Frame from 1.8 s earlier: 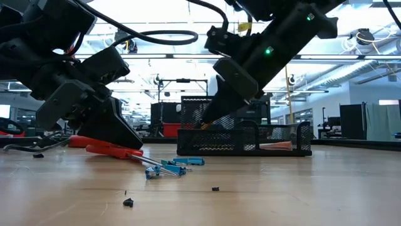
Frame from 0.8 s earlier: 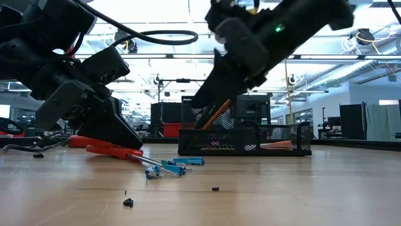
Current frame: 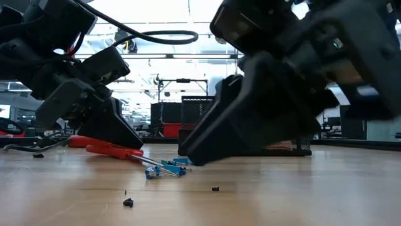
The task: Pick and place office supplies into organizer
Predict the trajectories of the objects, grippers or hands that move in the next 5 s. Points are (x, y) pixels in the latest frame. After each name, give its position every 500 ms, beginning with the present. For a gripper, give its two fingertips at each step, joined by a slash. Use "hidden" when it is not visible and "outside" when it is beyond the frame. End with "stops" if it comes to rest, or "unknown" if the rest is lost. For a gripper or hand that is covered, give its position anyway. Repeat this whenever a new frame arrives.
blue binder clip: (175, 169) (175, 169) (176, 170) (177, 172) (179, 172) (188, 171) (218, 167) stops
robot's right gripper: (191, 152)/(186, 146) (191, 160)/(180, 154) (195, 166)/(180, 161) (190, 225)/(180, 214) outside/(190, 222) (195, 209)/(190, 205) (183, 123)/(180, 122) (189, 111)/(189, 110) (197, 120)/(197, 119) (196, 121)/(198, 119) (192, 100)/(193, 99)

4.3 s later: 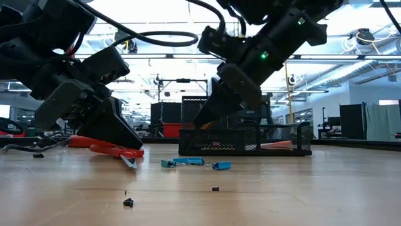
blue binder clip: (221, 166) (221, 166) (221, 166) (221, 166) (221, 166) (221, 166) (210, 167) stops
robot's right gripper: (196, 121)/(198, 119) (191, 114)/(193, 112) (212, 79)/(214, 87) (217, 137)/(226, 143) (214, 142)/(227, 151) (220, 144)/(231, 154) (206, 189)/(221, 195) (246, 223)/(247, 209) outside/(264, 212) (251, 219)/(256, 212) (254, 224)/(257, 214)

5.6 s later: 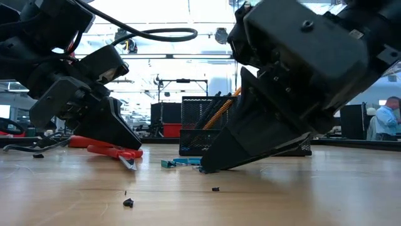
blue binder clip: (209, 169) hidden (205, 162) (202, 160) (203, 160) (203, 160) hidden hidden hidden hidden hidden
blue binder clip: (180, 161) (180, 161) (175, 160) (154, 156) stops
blue binder clip: (195, 161) (198, 161) (199, 159) (202, 156) (202, 156) (202, 156) hidden hidden hidden (202, 156) (202, 156)
robot's right gripper: (246, 213)/(251, 205) (243, 205)/(245, 200) (247, 206)/(249, 202) (241, 181)/(241, 181) (230, 146)/(226, 142) (215, 146)/(204, 141) (205, 144)/(197, 141) (203, 161)/(196, 156) (207, 180)/(203, 177) (204, 159)/(202, 157) (195, 103)/(194, 103)

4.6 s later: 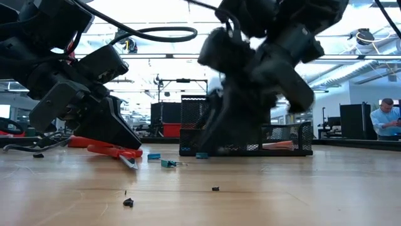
red-handled scissors: (117, 154) (117, 154) (117, 154) (111, 156) (80, 162) stops
robot's left gripper: (140, 146)/(138, 147) (140, 146)/(139, 147) (140, 146)/(139, 146) (139, 146)/(138, 147) (138, 86)/(135, 85) (149, 46)/(148, 42) (150, 121)/(151, 120) (165, 134)/(177, 116) (170, 133)/(171, 125) (144, 118)/(140, 114) (158, 120)/(131, 124)
robot's right gripper: (203, 146)/(201, 145) (195, 106)/(195, 106) (198, 113)/(198, 112) (197, 82)/(198, 84) outside outside outside outside stops

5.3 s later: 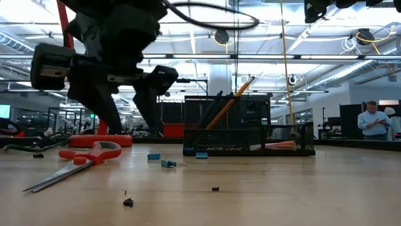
robot's left gripper: (158, 124)/(124, 127) (169, 142)/(137, 149) (172, 151)/(141, 158) (161, 155)/(148, 158) (162, 155)/(154, 156) (173, 144)/(166, 145) (212, 85)/(209, 85) (215, 104)/(214, 105) (213, 117)/(211, 120) (199, 59)/(196, 62) outside

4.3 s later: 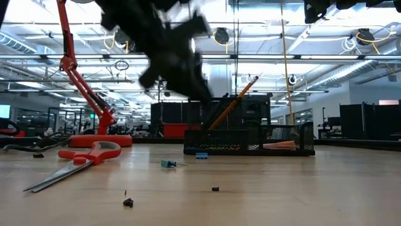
robot's left gripper: (215, 100)/(211, 105) outside (94, 14)/(93, 13) (88, 44)/(87, 44) (88, 48)/(86, 47) (88, 47)/(87, 46) (88, 48)/(86, 45) (88, 48)/(86, 46) (88, 52)/(85, 51) stops
robot's right gripper: outside outside outside (277, 13)/(276, 14) (218, 0)/(212, 10) (183, 72)/(176, 80) (178, 131)/(168, 136) (171, 154)/(161, 154) (179, 178)/(169, 173) (212, 202)/(195, 193) (228, 210)/(211, 202)

